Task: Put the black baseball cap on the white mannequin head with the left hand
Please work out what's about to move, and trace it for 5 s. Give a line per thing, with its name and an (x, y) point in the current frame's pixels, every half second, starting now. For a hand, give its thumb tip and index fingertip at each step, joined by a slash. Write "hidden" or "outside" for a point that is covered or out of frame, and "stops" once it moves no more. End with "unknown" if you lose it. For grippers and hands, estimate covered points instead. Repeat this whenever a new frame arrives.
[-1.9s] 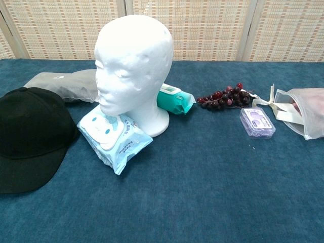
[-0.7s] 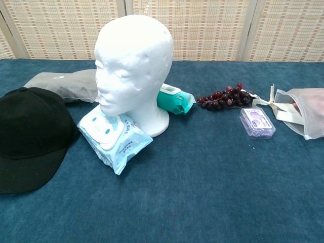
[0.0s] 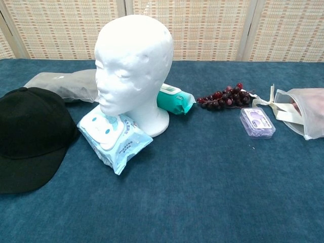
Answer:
black baseball cap: (28, 139) (28, 139) (28, 139) (28, 139) (28, 139) (28, 139) (29, 133) (31, 123) (32, 115) (34, 107) (33, 102)
left robot hand: outside outside outside (0, 193)/(0, 180) (0, 188)/(0, 178) (0, 182)/(0, 176) (0, 172)/(0, 166) (2, 152)/(4, 140) (4, 139)/(4, 121) (9, 129)/(12, 120) (8, 123)/(11, 118)

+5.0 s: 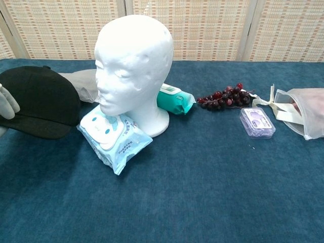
black baseball cap: (33, 102) (27, 93) (27, 91) (33, 93) (37, 74) (37, 46) (40, 23) (48, 6) (57, 0) (71, 0) (92, 0)
left robot hand: (8, 123)/(11, 118) (0, 110)/(2, 109) (0, 95)/(0, 90) outside outside outside outside outside outside outside outside

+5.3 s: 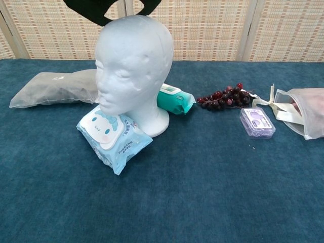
black baseball cap: (107, 0) (127, 0) (141, 0) (141, 2) (140, 14) (136, 22) (132, 27) (133, 31) (135, 38) (134, 42) (131, 45)
left robot hand: outside outside outside (136, 0)/(134, 0) (136, 0)/(132, 0) (121, 9)/(118, 4) (107, 20)/(105, 10) (109, 34)/(107, 25) (110, 51)/(108, 43) (110, 63)/(110, 57) (106, 70)/(109, 59)

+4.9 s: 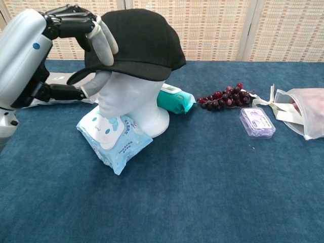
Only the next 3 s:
left robot hand: (108, 70)/(109, 65) (94, 67)/(110, 35) (80, 70)/(92, 14) (72, 92)/(73, 12) (52, 104)/(52, 16) outside outside

